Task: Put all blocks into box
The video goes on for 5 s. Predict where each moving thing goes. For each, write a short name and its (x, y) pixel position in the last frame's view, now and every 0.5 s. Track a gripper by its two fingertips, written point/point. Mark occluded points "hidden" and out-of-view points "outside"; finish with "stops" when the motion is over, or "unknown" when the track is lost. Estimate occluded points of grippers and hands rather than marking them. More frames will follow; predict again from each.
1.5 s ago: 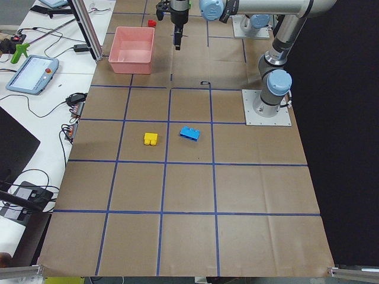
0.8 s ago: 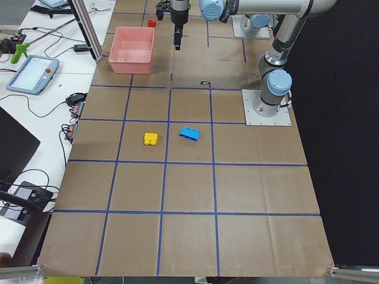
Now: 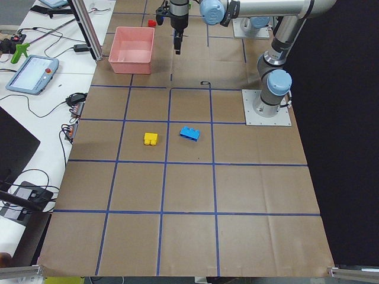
blue block: (189, 134) (189, 134) (189, 134) (189, 134) (189, 134) (189, 134) (189, 134) (189, 134) (190, 135) (191, 136) (177, 126)
robot's left gripper: (178, 53)/(180, 41) (181, 80)/(184, 66) (187, 108)/(191, 93) (189, 123)/(194, 108) (185, 132)/(189, 117) (181, 135)/(186, 121) (184, 136)/(188, 122) (186, 137)/(190, 123) (186, 138)/(191, 125) (188, 139)/(192, 130) (177, 137)/(181, 128)
robot's right gripper: outside outside outside outside outside outside outside (184, 2)/outside (186, 4)/outside (188, 6)/outside (188, 7)/(187, 0)

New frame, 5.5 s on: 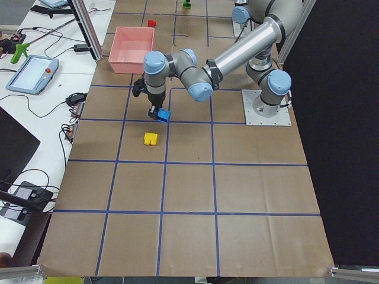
blue block: (160, 114) (136, 70) (129, 53) (131, 49) (132, 50) (134, 53) (134, 56) hidden (134, 56) stops
green block: (187, 5) hidden hidden hidden hidden hidden hidden (131, 31) (143, 45) (148, 51) (148, 51)
robot's left gripper: (149, 110)/(153, 100) (129, 74)/(131, 65) (126, 53)/(127, 45) (130, 53)/(130, 46) (129, 49)/(128, 38) (124, 49)/(123, 37) (124, 71)/(125, 58) (140, 106)/(142, 91) (149, 132)/(153, 116) (146, 145)/(150, 130) (147, 147)/(150, 131)
robot's right gripper: (189, 6)/(188, 1) (188, 2)/outside outside outside outside outside (143, 15)/(136, 11) (137, 34)/(129, 31) (139, 34)/(126, 30) (140, 30)/(127, 26) (140, 7)/(130, 1)

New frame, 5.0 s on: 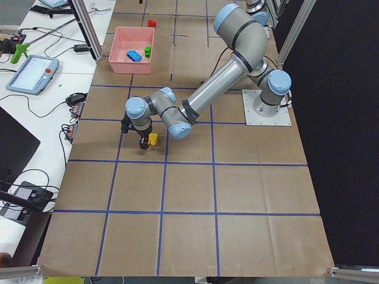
yellow block: (151, 139) (151, 139) (146, 134) (139, 126) (132, 119) (132, 99) (131, 79) (131, 59) hidden hidden hidden
red block: (152, 24) (152, 24) (152, 24) (152, 24) (152, 24) hidden hidden hidden hidden hidden (129, 32)
robot's left gripper: (147, 147)/(150, 132) (150, 147)/(153, 132) (152, 146)/(154, 135) (149, 146)/(151, 136) (132, 123)/(135, 113) (124, 74)/(125, 65) (130, 53)/(130, 45) (132, 56)/(132, 47) (131, 48)/(130, 37) (136, 49)/(136, 36) (159, 51)/(159, 38)
robot's right gripper: (141, 5)/outside (144, 6)/(142, 1) (149, 20)/(149, 14) (152, 26)/(152, 19) (152, 27)/(152, 21) (151, 26)/(151, 23) (146, 19)/(146, 17) (139, 11)/(139, 9) (132, 5)/(131, 2) (128, 19)/(126, 16) (130, 34)/(126, 31)

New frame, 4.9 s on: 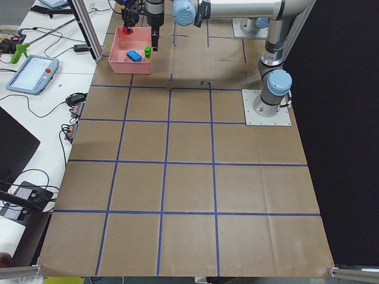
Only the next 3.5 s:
red block: (127, 31) (134, 38) (141, 44) stops
robot's left gripper: (152, 52)/(153, 39) (171, 49)/(171, 36) (173, 47)/(174, 35) (174, 47)/(175, 35) (173, 49)/(175, 37) stops
robot's right gripper: (129, 33)/(126, 31) (135, 36)/(128, 30) (148, 34)/(142, 30) (164, 19)/(160, 15) (174, 2)/outside outside outside outside

